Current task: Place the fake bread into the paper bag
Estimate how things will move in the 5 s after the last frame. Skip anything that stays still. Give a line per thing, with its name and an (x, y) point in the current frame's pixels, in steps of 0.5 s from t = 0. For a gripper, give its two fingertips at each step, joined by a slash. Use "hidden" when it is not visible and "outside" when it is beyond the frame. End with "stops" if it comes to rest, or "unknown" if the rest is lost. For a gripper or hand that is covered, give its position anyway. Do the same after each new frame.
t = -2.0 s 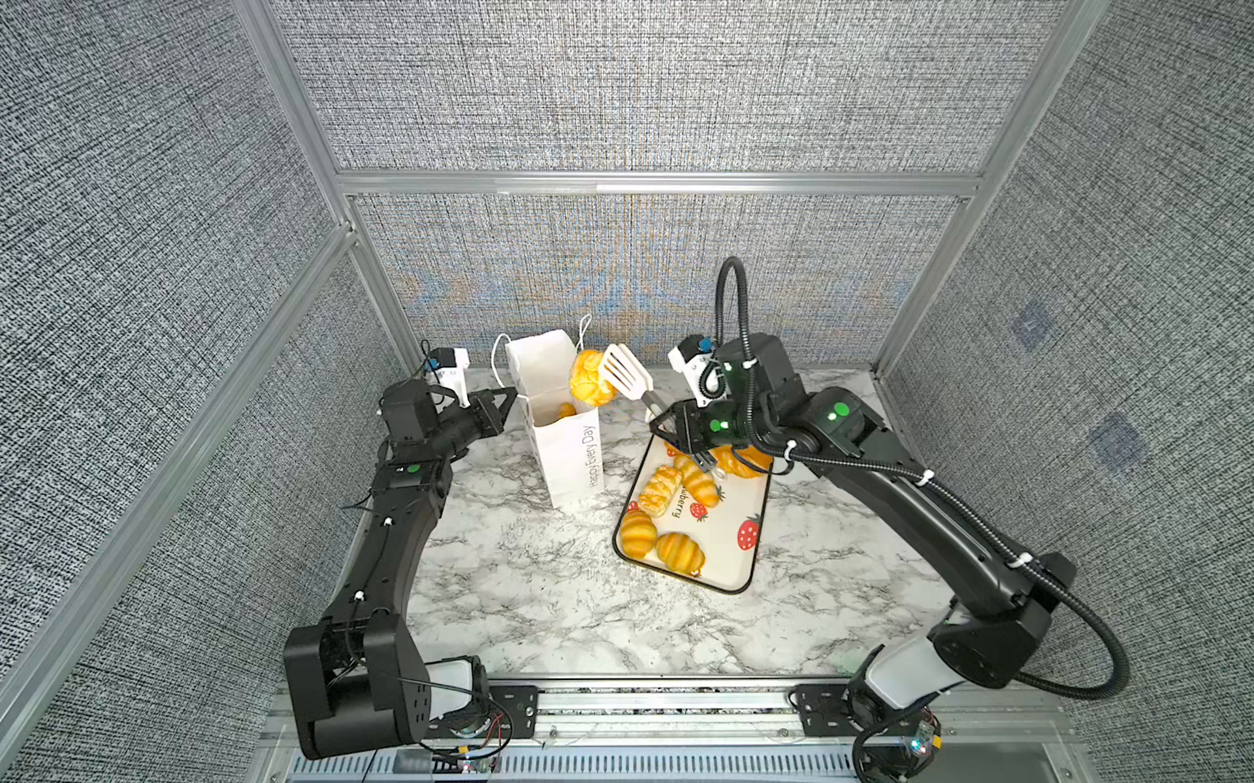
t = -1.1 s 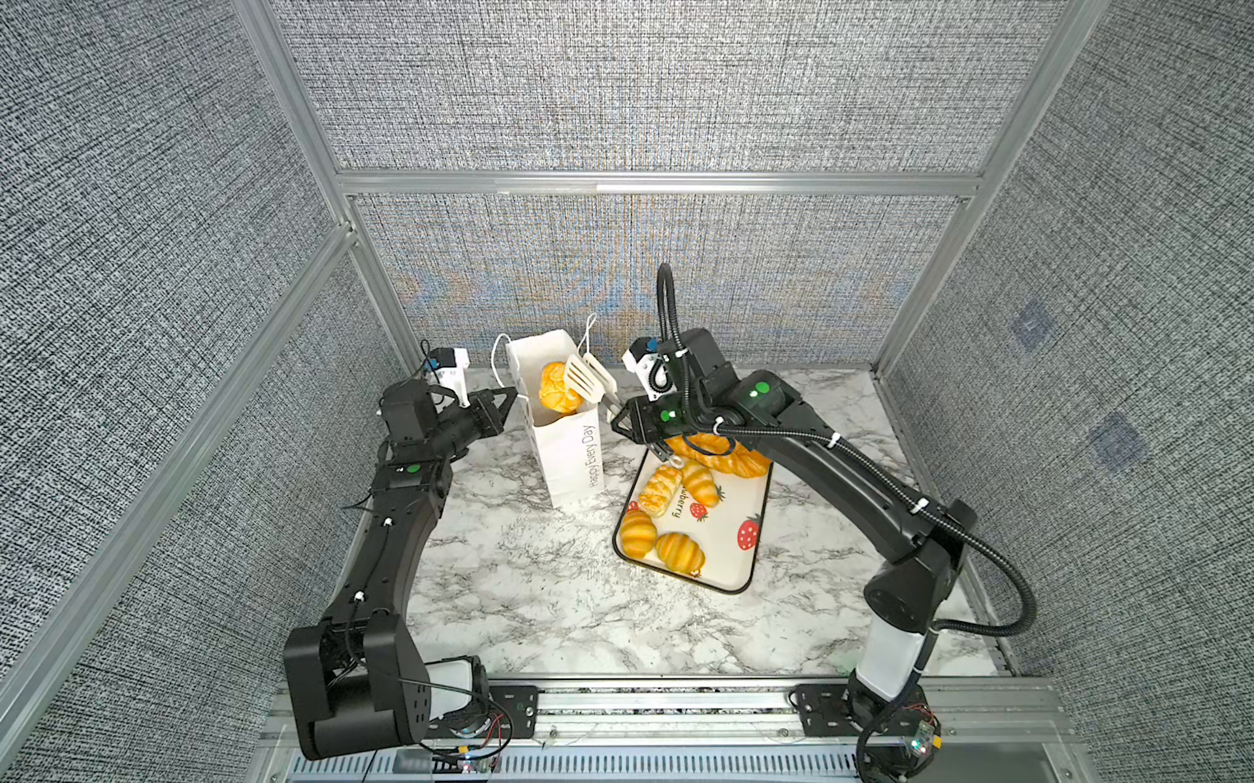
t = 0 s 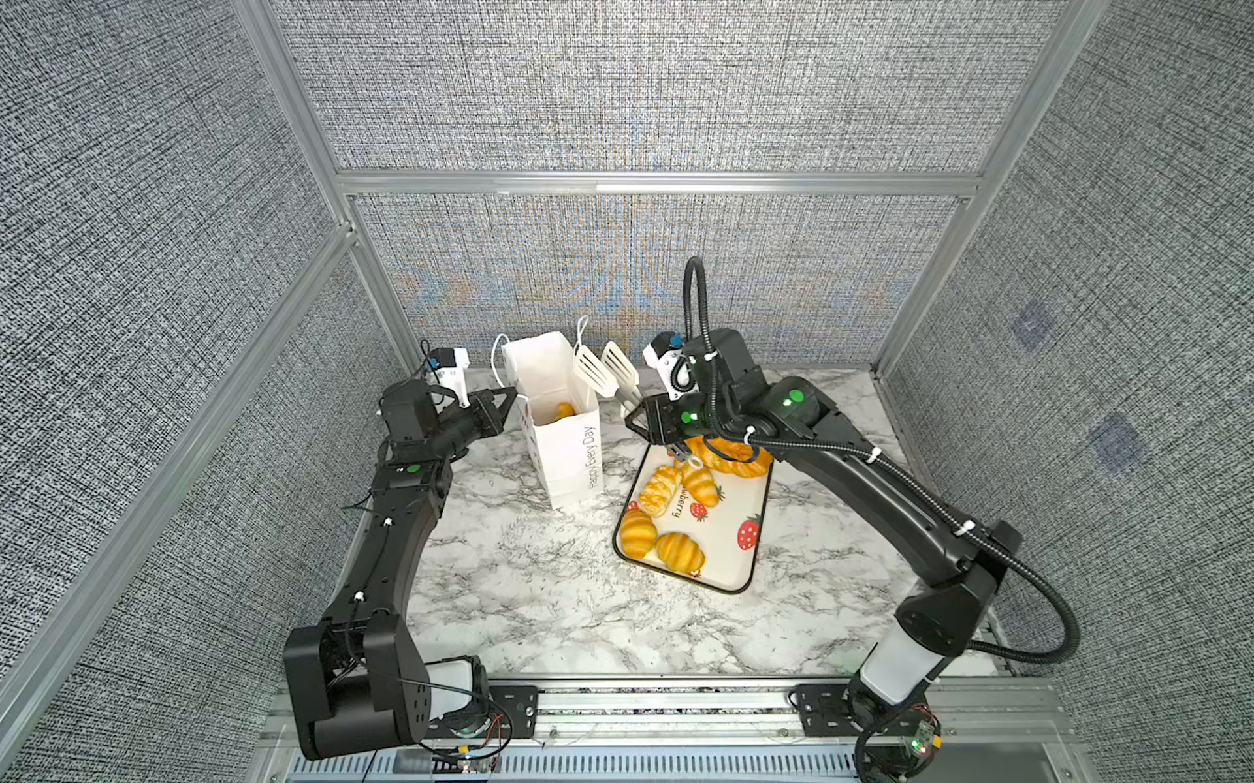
white slotted tongs: (627, 391) (652, 417) (682, 455) (691, 484) (690, 493) (686, 499) (682, 503) (684, 498) (694, 477) (679, 446) (652, 410)
pale braided bread: (658, 491) (658, 491) (658, 491) (658, 491) (658, 491) (658, 491) (659, 491) (663, 488) (668, 463) (646, 428) (610, 388)
robot's right gripper: (628, 421)/(647, 417) (655, 445)/(674, 440) (681, 482)/(701, 481) (685, 507)/(705, 510) (681, 514)/(702, 518) (677, 522)/(700, 527) (672, 524)/(695, 529) (680, 523)/(695, 526) (690, 505)/(703, 509) (686, 465)/(700, 468) (657, 439)/(669, 440)

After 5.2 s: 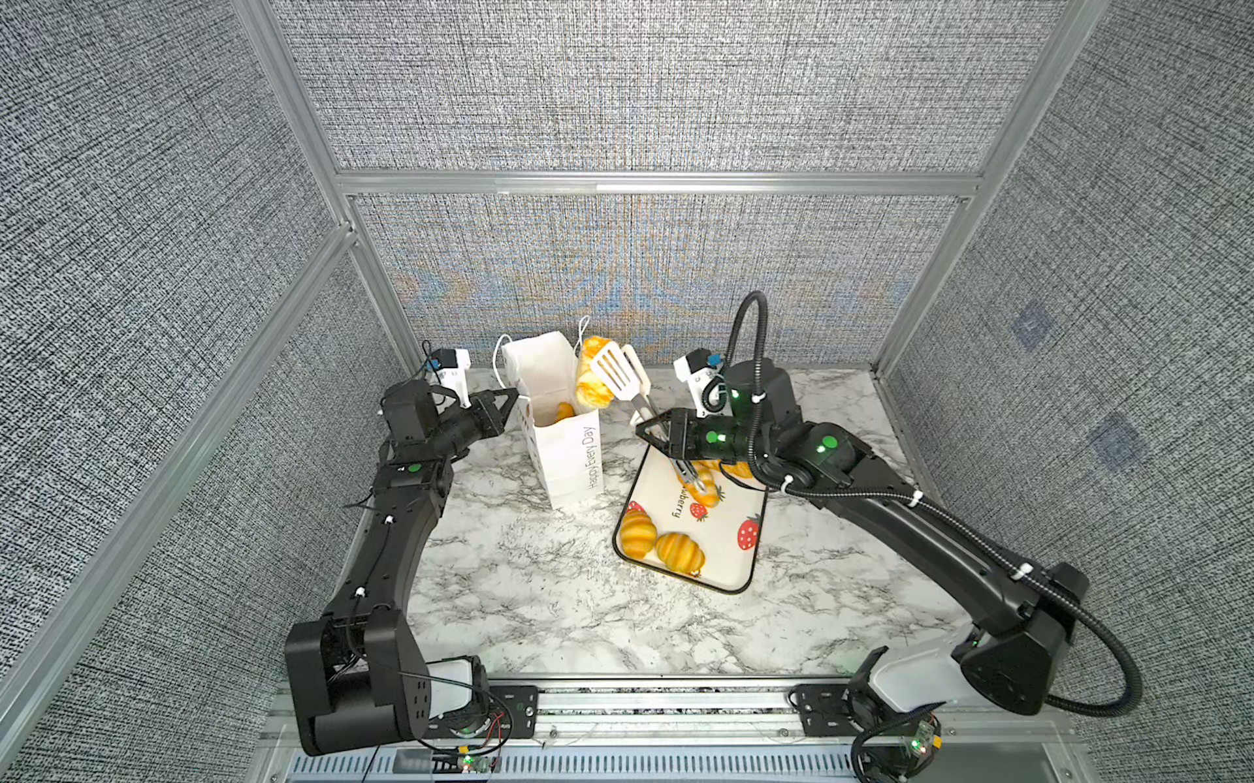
white slotted tongs: (641, 395) (607, 393) (594, 397) (599, 403) (602, 399) (614, 384) (644, 381) (682, 401) (715, 428) (727, 454) (724, 472)
pale braided bread: (596, 372) (562, 374) (550, 380) (556, 388) hidden hidden hidden hidden hidden hidden hidden
robot's right gripper: (638, 429)/(649, 430) (600, 422)/(610, 422) (596, 426)/(607, 426) (599, 434)/(612, 435) (598, 428)/(615, 429) (608, 411)/(625, 411) (639, 403)/(657, 403) (676, 429)/(696, 430) (714, 460)/(736, 461) (720, 479)/(742, 480) (720, 498)/(742, 499)

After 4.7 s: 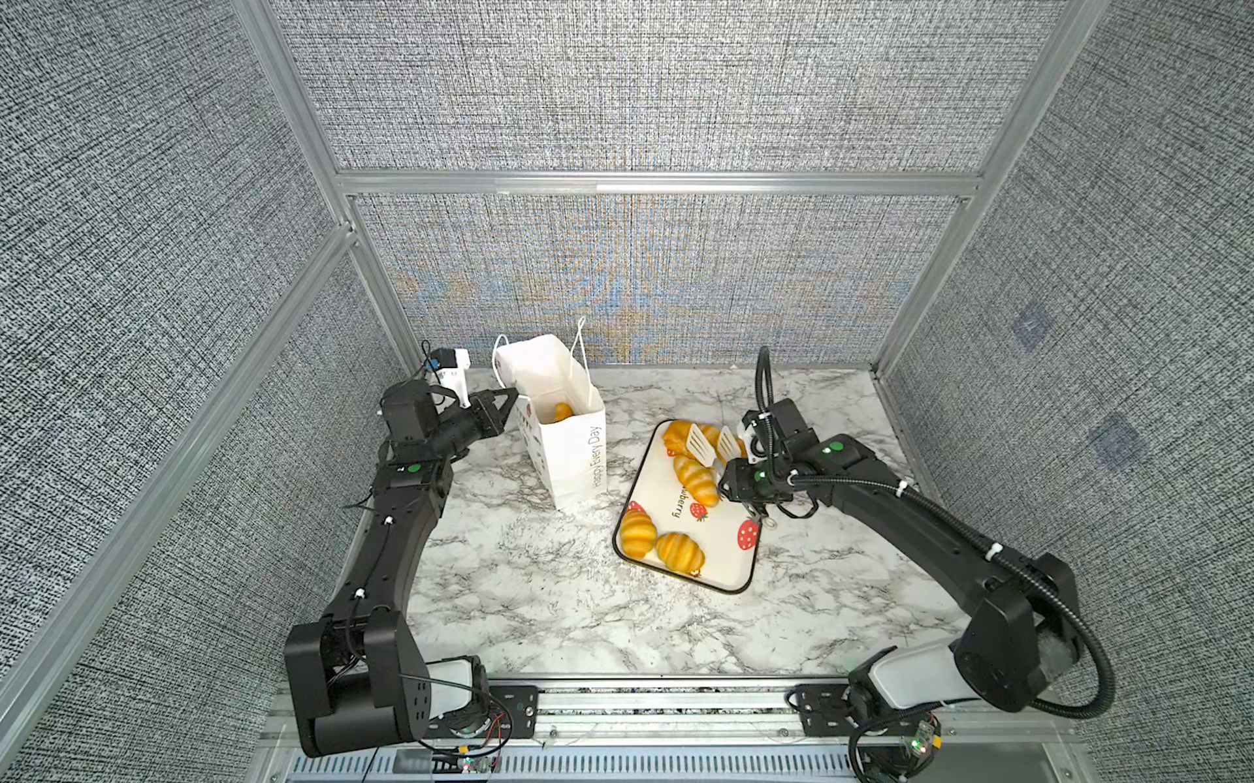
white slotted tongs: (729, 464) (721, 476) (714, 486) (709, 491) (706, 490) (705, 474) (705, 444) (686, 429) (664, 414) (633, 404) (602, 393)
oblong striped bread roll: (696, 482) (696, 482) (696, 482) (696, 480) (692, 477) (687, 457) (680, 419) (657, 402) (631, 387) (596, 376) (561, 365)
robot's right gripper: (720, 488)/(742, 489) (718, 502)/(740, 503) (713, 509)/(735, 509) (709, 515)/(732, 514) (711, 513)/(730, 511) (713, 500)/(728, 497) (708, 469)/(723, 467) (697, 455)/(712, 453) (673, 445)/(687, 442) (640, 433)/(653, 429) (607, 425)/(621, 421)

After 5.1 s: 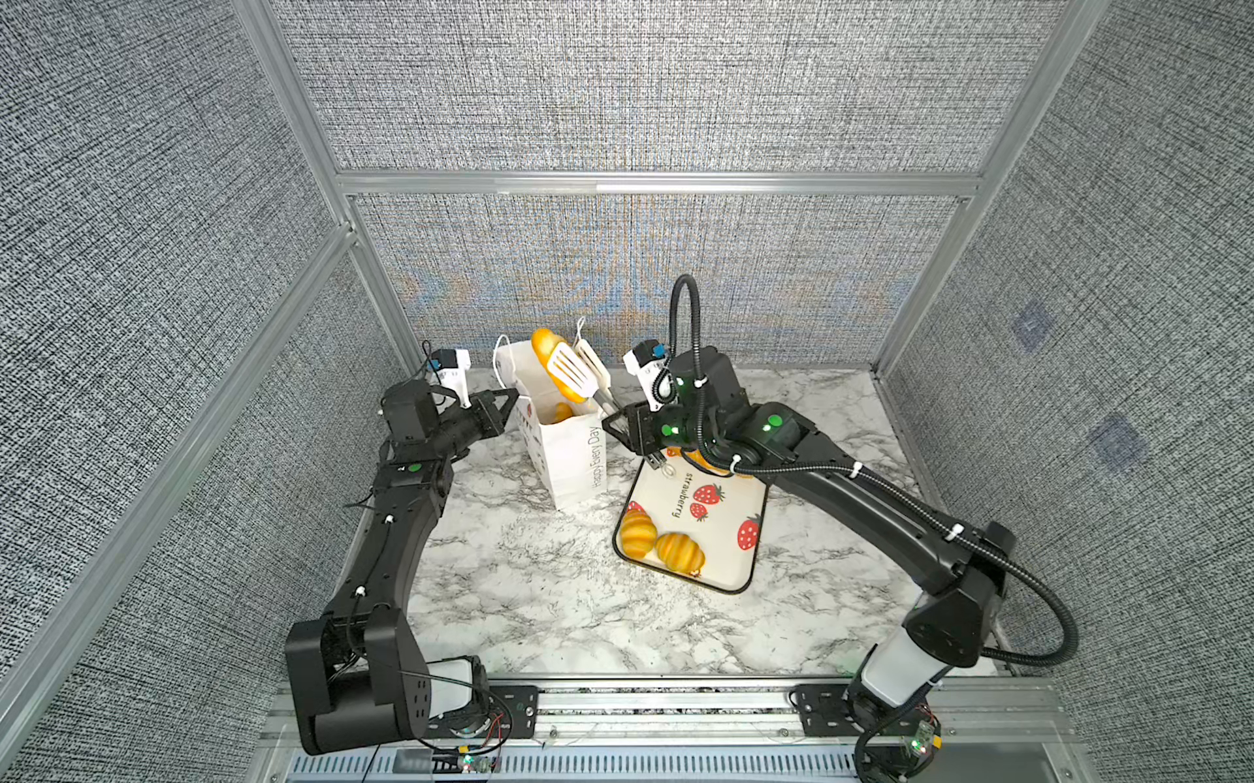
white slotted tongs: (598, 391) (591, 401) (587, 409) (590, 413) (594, 411) (617, 409) (646, 433) (667, 471) (670, 514) (687, 537) (699, 549)
oblong striped bread roll: (556, 364) (548, 377) (543, 389) (545, 399) hidden hidden hidden hidden hidden hidden hidden
robot's right gripper: (604, 424)/(618, 419) (594, 432)/(607, 427) (592, 441)/(608, 436) (592, 443)/(612, 437) (595, 438)/(616, 431) (616, 439)/(638, 431) (643, 462)/(666, 455) (665, 500)/(688, 494) (669, 542)/(692, 534) (697, 570)/(720, 561) (712, 585)/(737, 574)

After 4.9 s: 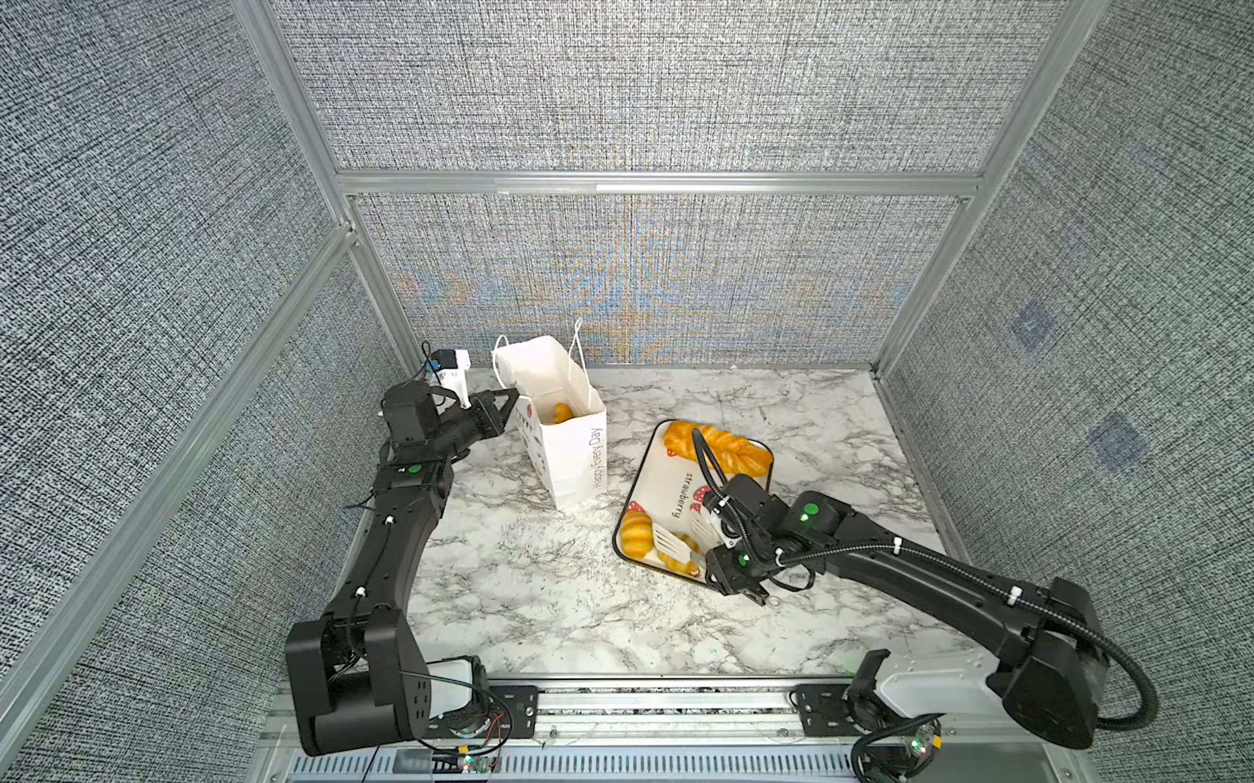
white slotted tongs: (698, 546) (701, 554) (699, 556) (700, 557) (701, 545) (700, 521) (685, 488) (670, 453) (644, 422) (616, 403) (600, 411)
striped croissant: (680, 554) (680, 554) (680, 552) (680, 548) (679, 529) (675, 502) (655, 462) (637, 420) (608, 382) (582, 363) (565, 375)
robot's right gripper: (709, 581)/(733, 570) (715, 588)/(739, 577) (712, 593)/(737, 581) (715, 593)/(735, 583) (715, 574)/(732, 566) (714, 551)/(731, 543) (693, 517)/(711, 510) (676, 485)/(693, 480) (645, 453)/(661, 448) (615, 434)/(630, 429) (599, 442)/(614, 438)

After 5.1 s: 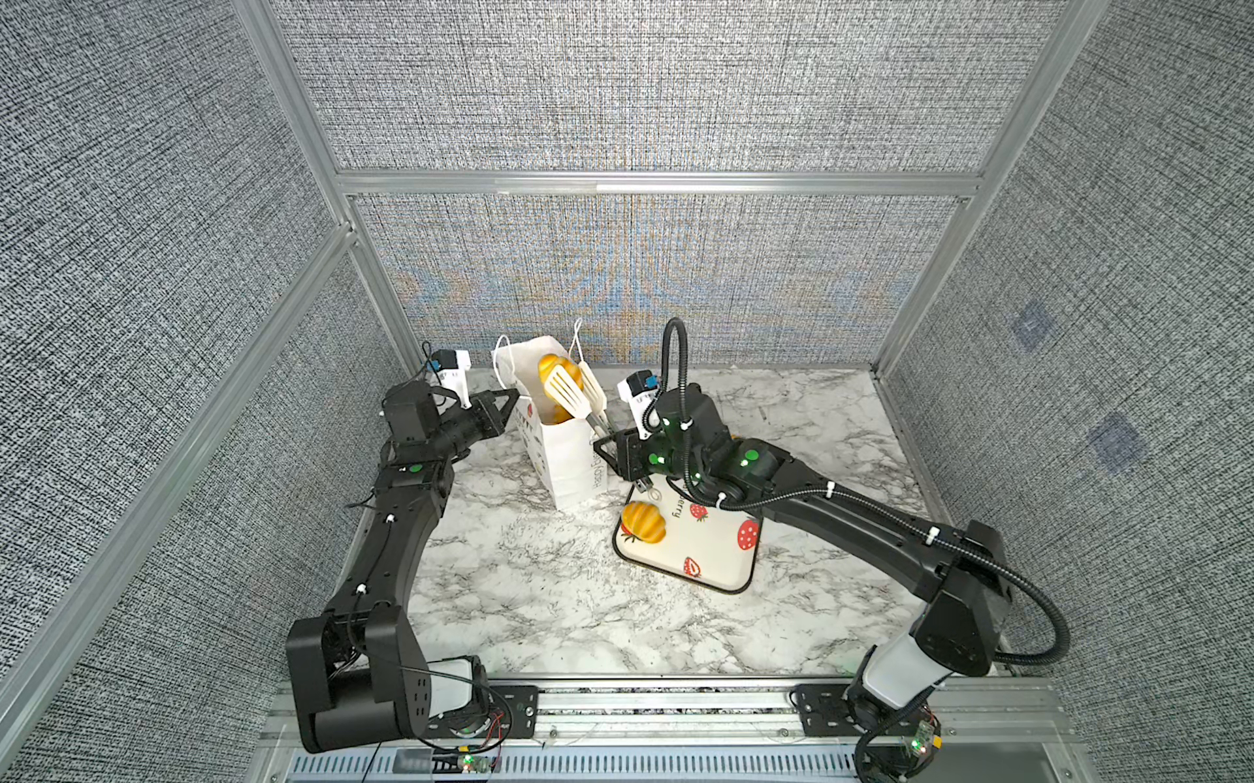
white slotted tongs: (596, 413) (594, 415) (594, 415) (599, 412) (613, 404) (642, 422) (667, 457) (676, 491) (676, 519) (670, 531) (665, 536)
striped croissant: (560, 378) (560, 380) (558, 387) (555, 415) stops
robot's right gripper: (597, 445)/(612, 440) (593, 447)/(611, 442) (591, 447)/(613, 441) (594, 443)/(617, 436) (609, 434)/(633, 427) (639, 455)/(664, 447) (659, 485)/(686, 479) (672, 519)/(698, 513) (674, 547)/(700, 541) (670, 558)/(695, 552) (667, 563)/(693, 557)

